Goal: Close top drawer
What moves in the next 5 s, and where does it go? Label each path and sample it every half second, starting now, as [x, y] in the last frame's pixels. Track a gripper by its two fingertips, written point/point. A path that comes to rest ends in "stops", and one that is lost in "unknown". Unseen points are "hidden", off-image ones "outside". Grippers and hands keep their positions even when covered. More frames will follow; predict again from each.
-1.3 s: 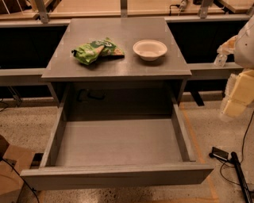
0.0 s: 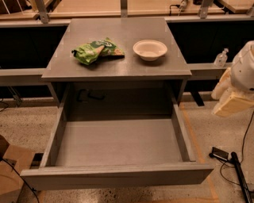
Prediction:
grey top drawer: [118, 136] [118, 136] [118, 136] [118, 136] [118, 136] [118, 136] [118, 136] [118, 126] [118, 123] stops
robot gripper with yellow fingers: [215, 113]/[214, 96] [215, 124]/[214, 111] [215, 135]/[214, 126] [214, 154]/[213, 147] [212, 188]/[210, 180] [202, 196]/[201, 188] [185, 192]/[185, 186] [182, 188]/[182, 183] [168, 170]/[168, 166] [136, 131]/[137, 127] [109, 107]/[110, 103]

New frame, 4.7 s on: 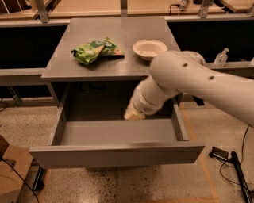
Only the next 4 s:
robot gripper with yellow fingers: [126, 118]/[127, 114] [113, 109]/[114, 105] [127, 115]/[127, 111] [143, 132]/[143, 127] [154, 146]/[153, 141] [158, 148]/[157, 144] [164, 151]/[163, 147] [170, 159]/[170, 153] [177, 166]/[177, 159]

